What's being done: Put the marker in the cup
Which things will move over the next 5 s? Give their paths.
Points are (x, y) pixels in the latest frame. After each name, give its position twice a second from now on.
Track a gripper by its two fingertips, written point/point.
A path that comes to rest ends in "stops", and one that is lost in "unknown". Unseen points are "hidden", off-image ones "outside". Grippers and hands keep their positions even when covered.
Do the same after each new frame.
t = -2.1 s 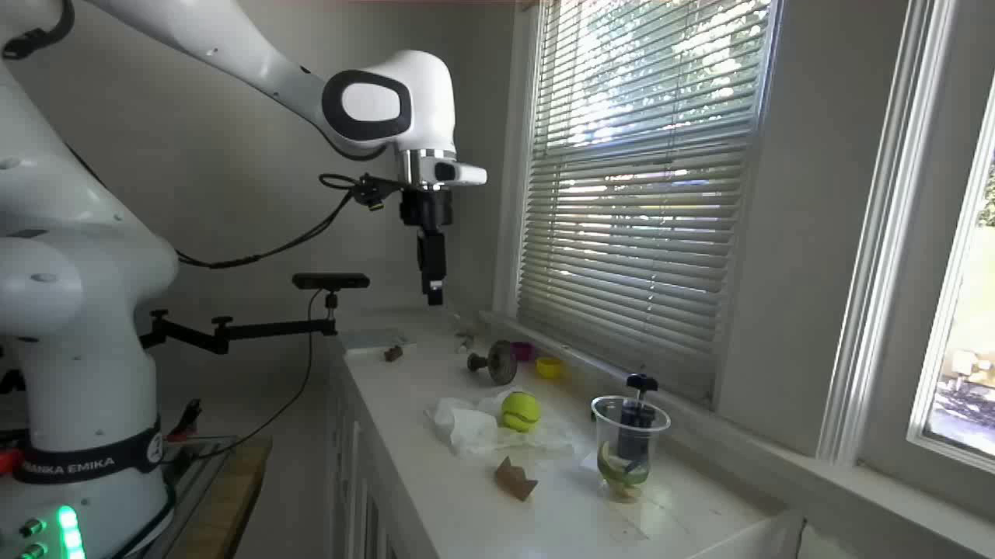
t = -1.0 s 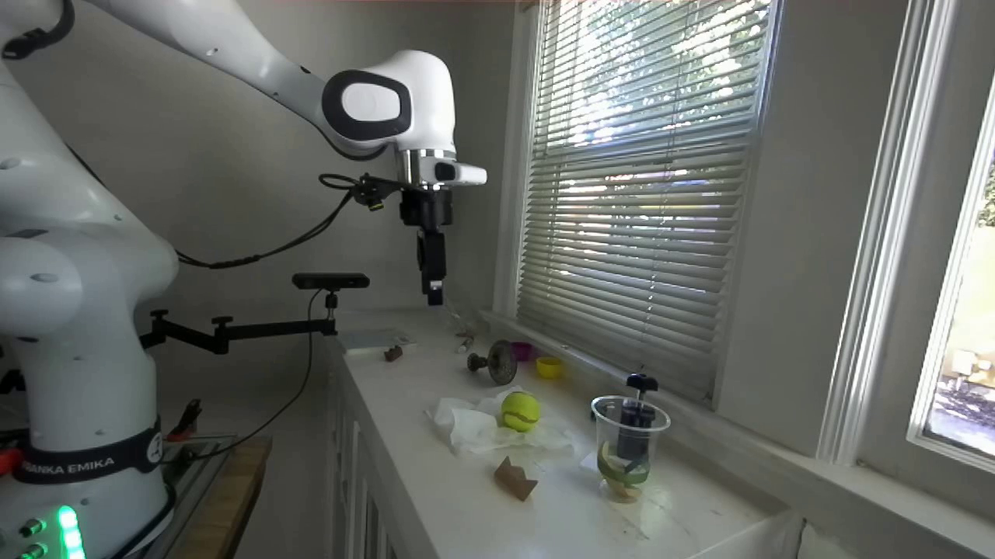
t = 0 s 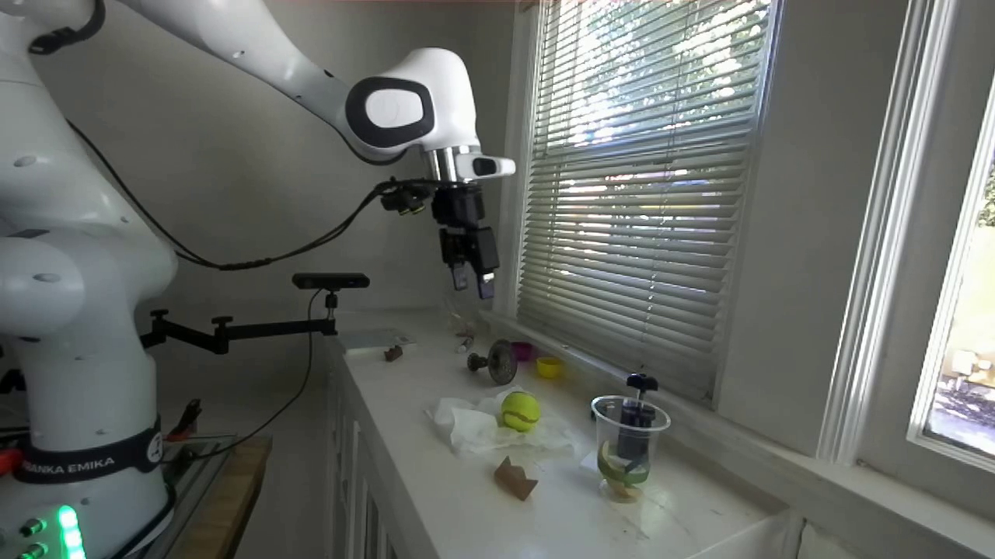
gripper: (488, 297)/(465, 290) (551, 284)/(509, 284) (529, 259)/(486, 263) (524, 254)/(480, 258) (494, 270)/(453, 271) (476, 299)/(439, 297) (477, 312)/(443, 309) (479, 322)/(447, 321) (483, 332)/(452, 329) (480, 342)/(455, 339) (482, 351)/(459, 348)

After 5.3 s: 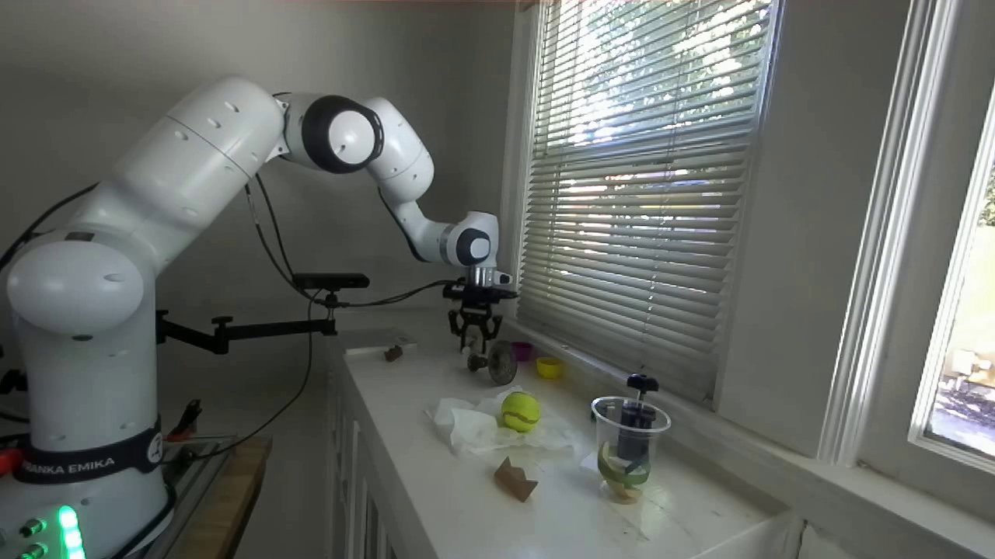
green and white marker: (470, 346) (473, 329) (476, 311) (481, 307) (486, 312) (492, 318) (502, 320) (509, 269) (522, 285) (560, 336) (560, 349)
gripper: (484, 352)/(465, 349) (473, 351)/(466, 350) (485, 317)/(477, 317) (480, 311)/(471, 311) (482, 318)/(472, 318) (486, 322)/(478, 321) (489, 329)/(482, 328) (498, 273)/(490, 275) (511, 290)/(504, 292) (544, 341)/(537, 342) (579, 342)/(568, 344)

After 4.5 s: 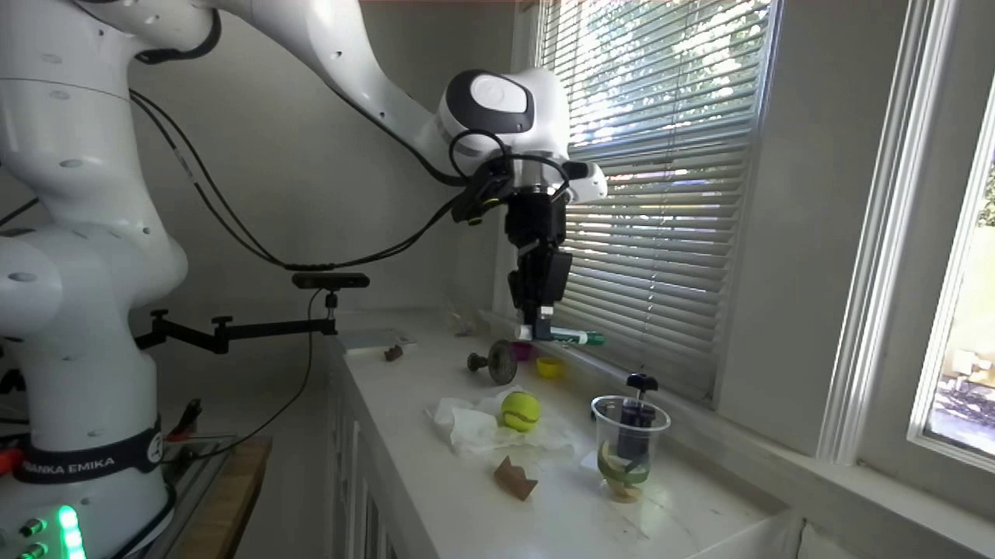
green and white marker: (560, 335) (560, 348) (561, 360) (574, 368) (595, 372) (608, 368) (589, 386) (594, 435) (527, 542) (530, 551) (530, 551)
clear plastic cup: (628, 447) (628, 447) (628, 447) (628, 447) (628, 447) (628, 447) (627, 447) (609, 441) (574, 492) stops
gripper: (541, 339)/(535, 341) (578, 343)/(567, 345) (565, 353)/(552, 353) (551, 375)/(537, 374) (575, 379)/(560, 378) (606, 360)/(591, 360) (589, 385)/(575, 383) (587, 400)/(561, 394) (656, 371)/(593, 366) (699, 318)/(630, 327) (671, 302)/(614, 314)

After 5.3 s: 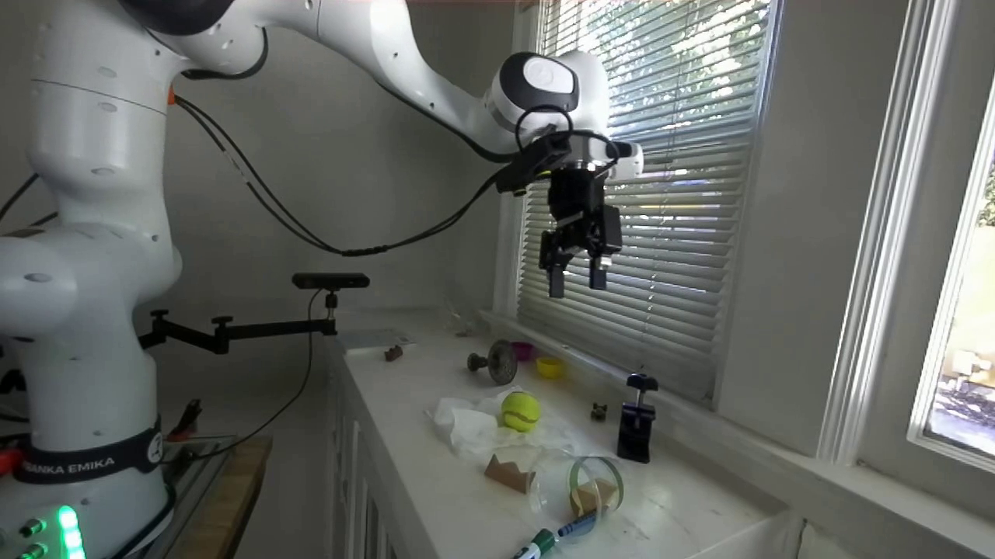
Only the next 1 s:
gripper: (596, 289)/(558, 298) (528, 279)/(503, 284) (526, 280)/(500, 285)

